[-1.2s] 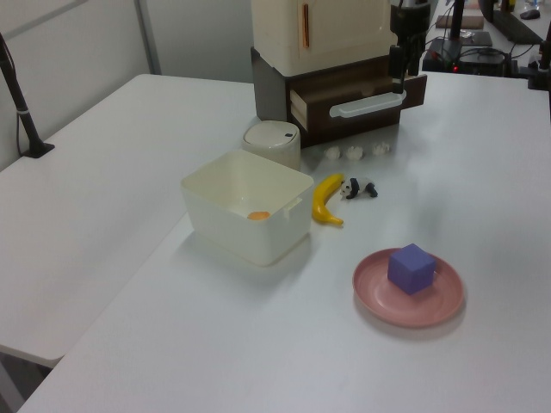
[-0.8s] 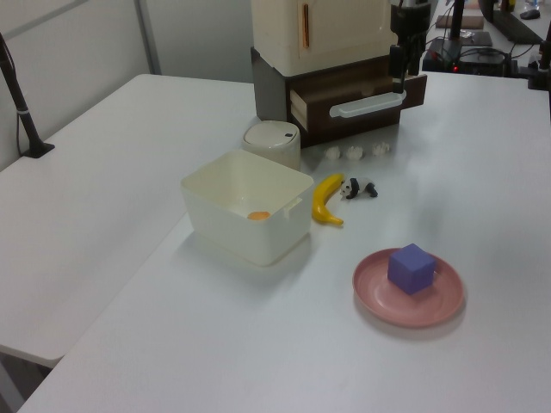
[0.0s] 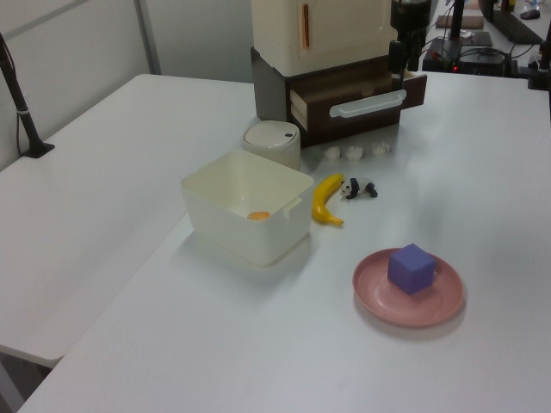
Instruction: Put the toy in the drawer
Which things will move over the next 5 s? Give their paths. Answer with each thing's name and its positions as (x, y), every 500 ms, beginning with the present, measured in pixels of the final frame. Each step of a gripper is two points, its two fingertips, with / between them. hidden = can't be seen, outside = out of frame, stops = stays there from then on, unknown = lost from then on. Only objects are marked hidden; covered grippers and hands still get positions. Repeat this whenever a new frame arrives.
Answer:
black and white panda toy: (358, 188) (358, 188) (358, 188) (358, 188) (358, 188) (358, 188) (358, 187) (361, 174) (370, 120) (363, 68) (354, 81)
gripper: (412, 71)/(397, 87) (416, 72)/(401, 89) (415, 71)/(401, 87) (411, 81)/(402, 97) (384, 124)/(378, 142) (361, 163)/(360, 182) (357, 172)/(356, 189) (357, 173)/(356, 183) (370, 111)/(371, 119) (364, 41)/(363, 49) (357, 77)/(356, 86)

